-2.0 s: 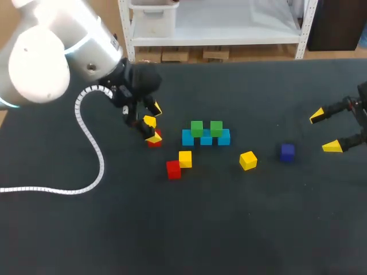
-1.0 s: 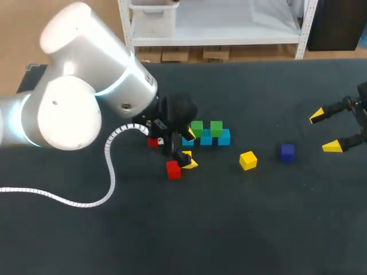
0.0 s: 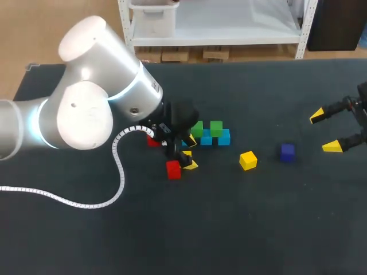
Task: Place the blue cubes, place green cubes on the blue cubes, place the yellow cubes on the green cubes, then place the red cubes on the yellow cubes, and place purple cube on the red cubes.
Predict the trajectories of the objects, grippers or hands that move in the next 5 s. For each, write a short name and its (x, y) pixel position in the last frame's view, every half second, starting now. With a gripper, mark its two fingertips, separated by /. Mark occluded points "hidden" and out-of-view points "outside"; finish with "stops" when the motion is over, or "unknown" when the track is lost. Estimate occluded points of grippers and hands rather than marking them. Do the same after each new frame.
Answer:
yellow cube: (185, 159) (185, 159) (185, 159) (186, 158) (185, 155) (182, 143) (187, 123) (199, 118) (207, 118) stops
robot's left gripper: (193, 145)/(194, 166) (188, 148)/(189, 166) (180, 148)/(181, 166) (182, 152)/(183, 163) (182, 151)/(183, 160) (179, 138)/(179, 148) (183, 117)/(183, 127) (198, 111)/(197, 120) (204, 114)/(203, 122) stops

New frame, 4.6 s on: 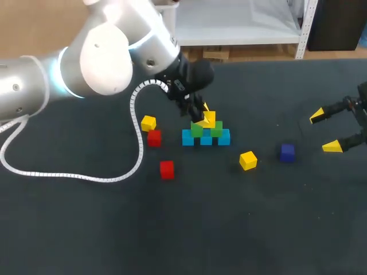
robot's left gripper: (207, 115)/(206, 123) (205, 114)/(205, 123) (205, 115)/(205, 123) (205, 115)/(205, 124) (205, 116)/(205, 124) (204, 116)/(204, 125) (203, 111)/(203, 128) (180, 96)/(180, 121) (148, 102)/(140, 126) (143, 105)/(132, 129) (148, 108)/(137, 131)

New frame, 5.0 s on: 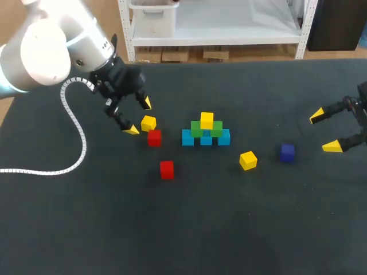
yellow cube: (149, 124) (149, 124) (152, 119) (155, 114) (170, 111) (182, 114) (188, 118) (190, 119) (191, 119) stops
robot's left gripper: (148, 108)/(137, 131) (152, 110)/(142, 129) (150, 116)/(147, 124) (153, 109)/(150, 117) (168, 104)/(166, 113) (180, 107)/(180, 116) (186, 111)/(186, 120) (188, 112)/(188, 121) (190, 113)/(190, 121) stops

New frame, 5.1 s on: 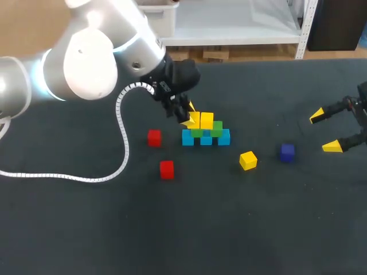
robot's left gripper: (192, 113)/(192, 122) (191, 107)/(191, 127) (172, 99)/(172, 124) (167, 111)/(166, 122) (176, 120)/(176, 120) (181, 120)/(181, 120) (184, 120)/(184, 120) (184, 119)/(184, 119) (172, 111)/(172, 119) (151, 100)/(151, 125) (140, 100)/(138, 125)

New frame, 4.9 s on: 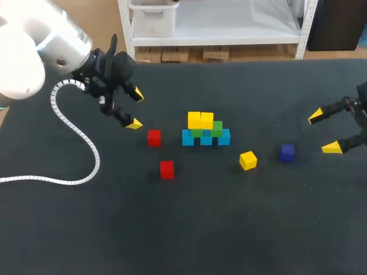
yellow cube: (248, 160) (248, 160) (248, 160) (248, 160) (250, 153) (253, 130) (242, 117) (231, 117) (225, 119) (222, 120) (221, 120)
robot's right gripper: (322, 148)/(310, 122) (290, 158)/(274, 131) (265, 167)/(249, 141) (255, 169)/(242, 149) (251, 162)/(246, 153) (256, 134)/(254, 125) (245, 121)/(245, 111) (231, 120)/(231, 111) (225, 123)/(225, 114) (223, 123)/(223, 114) (222, 124)/(222, 115)

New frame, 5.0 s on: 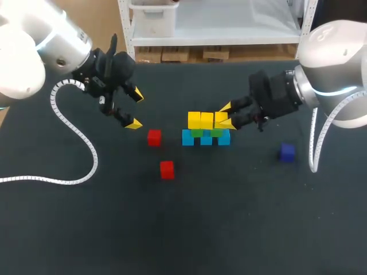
robot's right gripper: (222, 124)/(222, 115) (221, 125)/(221, 115) (221, 127)/(221, 114) (226, 131)/(225, 105) (242, 121)/(241, 108) (232, 121)/(232, 121) (229, 122)/(229, 122) (229, 120)/(229, 120) (248, 118)/(247, 113) (271, 131)/(270, 108) (283, 135)/(280, 109)

